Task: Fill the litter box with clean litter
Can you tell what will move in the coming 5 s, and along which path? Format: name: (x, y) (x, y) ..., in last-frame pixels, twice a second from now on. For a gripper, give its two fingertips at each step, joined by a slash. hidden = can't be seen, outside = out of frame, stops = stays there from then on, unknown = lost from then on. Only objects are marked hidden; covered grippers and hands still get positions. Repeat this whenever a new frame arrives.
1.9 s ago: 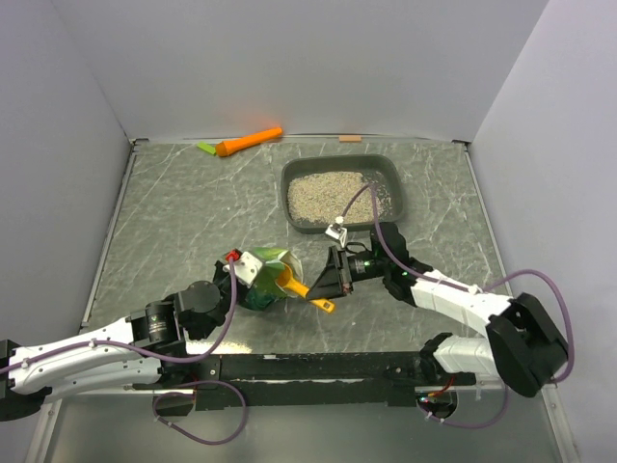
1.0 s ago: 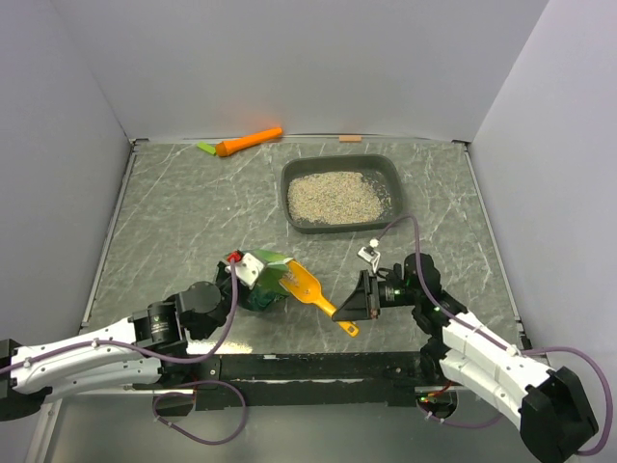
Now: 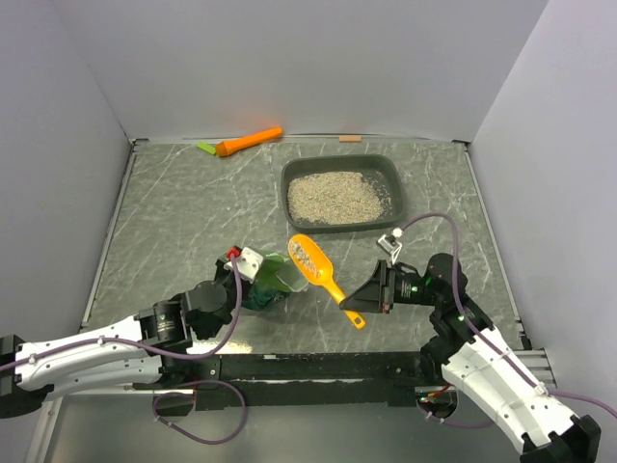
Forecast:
yellow plastic scoop: (323, 276) (321, 237) (348, 198) (373, 204) (377, 204) (398, 211) (422, 226) (428, 230) stops
robot's left gripper: (253, 255)/(253, 255) (245, 253)/(245, 253) (244, 253)/(244, 253) (244, 253)/(244, 253) (243, 253)/(243, 253) (243, 253)/(243, 253) (242, 253)/(242, 253) (243, 253)/(243, 253) (242, 255)/(242, 255) (222, 253)/(222, 253) (235, 253)/(235, 253)
robot's right gripper: (339, 303)/(339, 304) (329, 259)/(332, 262) (344, 213)/(350, 216) (376, 222)/(383, 221) (376, 221)/(383, 219) (424, 221)/(432, 222) (417, 244)/(424, 247) (412, 236)/(428, 243) (365, 210)/(387, 209) (327, 253)/(341, 241) (310, 276)/(316, 266)

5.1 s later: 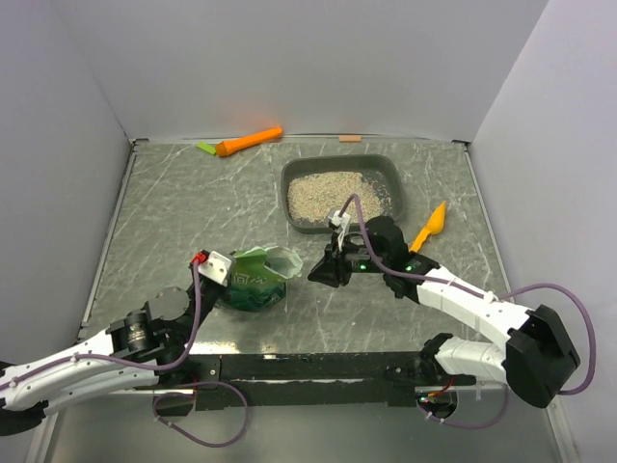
robot's left gripper: (237, 253)/(237, 253) (240, 254)/(240, 254) (240, 254)/(240, 254) (241, 254)/(241, 254) (241, 254)/(241, 254) (230, 254)/(230, 254) (226, 255)/(226, 255) (222, 255)/(222, 255) (221, 255)/(221, 255) (221, 255)/(221, 255) (251, 258)/(251, 258)
robot's right gripper: (308, 276)/(311, 271) (299, 277)/(299, 277) (290, 271)/(290, 271) (281, 270)/(281, 270) (276, 253)/(276, 253) (291, 244)/(293, 233) (305, 281)/(312, 264) (291, 279)/(296, 256) (283, 275)/(283, 250) (276, 262)/(276, 262) (309, 252)/(309, 252)

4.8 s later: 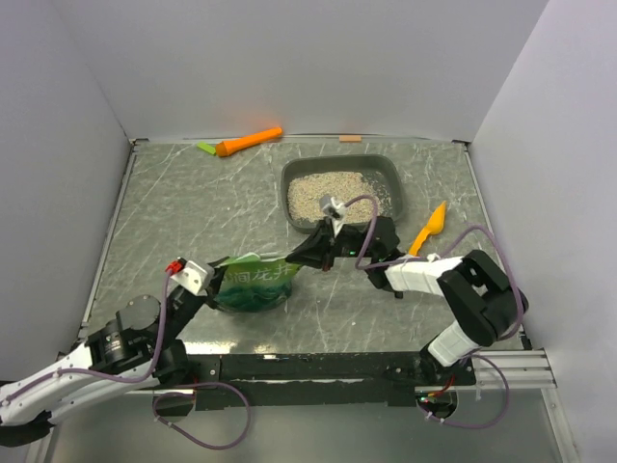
green litter bag: (254, 282) (294, 288) (306, 292) (307, 293) (308, 294) (308, 296) (307, 298) (304, 302) (307, 311) (308, 315) (308, 316)
robot's left gripper: (229, 257)/(229, 257) (271, 256)/(272, 257) (265, 269)/(280, 286) (275, 266)/(290, 285) (282, 264)/(292, 281) (293, 280)/(293, 280) (285, 285)/(285, 285) (279, 294)/(279, 294) (278, 313)/(278, 313) (275, 324)/(275, 324) (276, 326)/(276, 326)
robot's right gripper: (286, 256)/(286, 256) (328, 264)/(328, 264) (338, 275)/(338, 275) (338, 279)/(338, 279) (342, 282)/(342, 282) (344, 287)/(344, 287) (346, 293)/(346, 293) (341, 307)/(341, 307) (340, 321)/(340, 321) (343, 319)/(347, 320) (325, 293)/(333, 281)

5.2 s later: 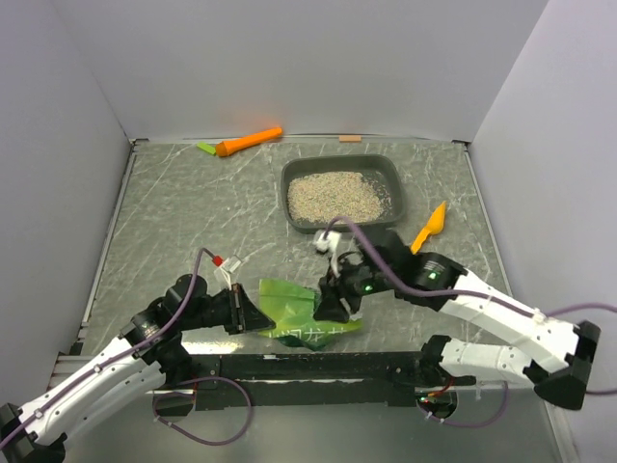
green litter bag: (308, 315) (304, 313) (303, 313) (304, 314) (306, 311) (312, 306) (321, 311) (324, 315) (314, 317) (287, 316) (283, 314)
robot's left gripper: (274, 324)/(274, 324) (269, 318)/(269, 318) (269, 317)/(269, 317) (269, 318)/(270, 318) (260, 285)/(265, 286) (284, 288)/(289, 296) (312, 304)/(317, 323) (312, 302)/(318, 318) (307, 313)/(307, 313) (282, 307)/(282, 307) (278, 307)/(278, 308)
robot's right gripper: (314, 316)/(319, 300) (307, 342)/(308, 319) (304, 336)/(305, 313) (305, 330)/(306, 321) (307, 326)/(307, 326) (322, 314)/(322, 314) (325, 315)/(325, 315) (329, 317)/(329, 317) (328, 318)/(330, 309) (316, 284)/(322, 266) (321, 286)/(323, 256)

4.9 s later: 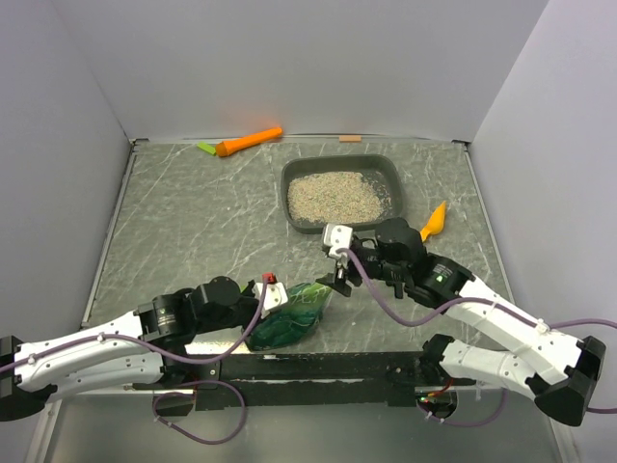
green litter bag: (284, 314) (281, 314) (281, 314) (280, 315) (281, 302) (281, 276) (288, 291) stops
robot's left gripper: (279, 307)/(280, 308) (276, 306)/(276, 307) (275, 307)/(275, 307) (275, 307)/(275, 307) (276, 298)/(276, 299) (276, 266)/(276, 266) (280, 280)/(280, 280) stops
robot's right gripper: (316, 279)/(322, 250) (326, 305)/(321, 277) (319, 307)/(313, 282) (312, 313)/(306, 291) (311, 289)/(311, 289) (314, 265)/(314, 265) (321, 293)/(329, 259) (359, 233)/(393, 222) (376, 266)/(403, 261) (381, 274)/(400, 270) (387, 277)/(399, 275)

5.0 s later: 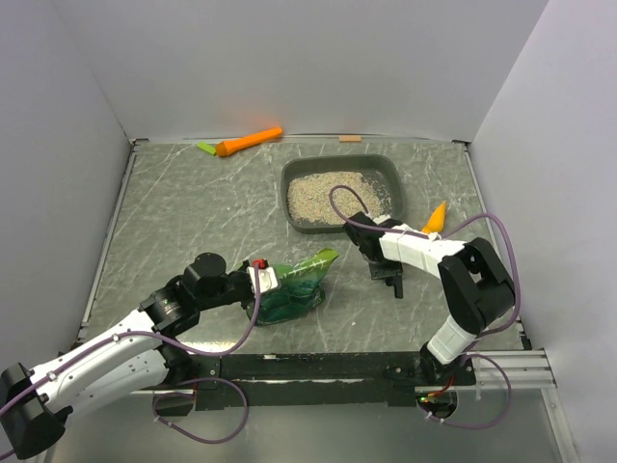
black bag clip: (395, 281) (398, 281) (392, 275) (370, 241) (334, 249) (306, 275) (297, 276) (291, 276) stops
robot's left gripper: (277, 280)/(277, 280) (277, 280)/(277, 280) (273, 267)/(277, 282) (267, 235)/(276, 254) (287, 240)/(293, 257) (278, 244)/(281, 266) (278, 246)/(281, 268) (280, 250)/(282, 269) (282, 263)/(282, 264) stops
robot's right gripper: (388, 277)/(399, 275) (400, 276)/(400, 276) (394, 270)/(394, 270) (379, 231)/(379, 231) (336, 251)/(336, 251) (313, 268)/(313, 268) (307, 271)/(307, 271) (299, 270)/(299, 270) (298, 270)/(298, 267) (310, 282)/(309, 256) (308, 282)/(306, 254)

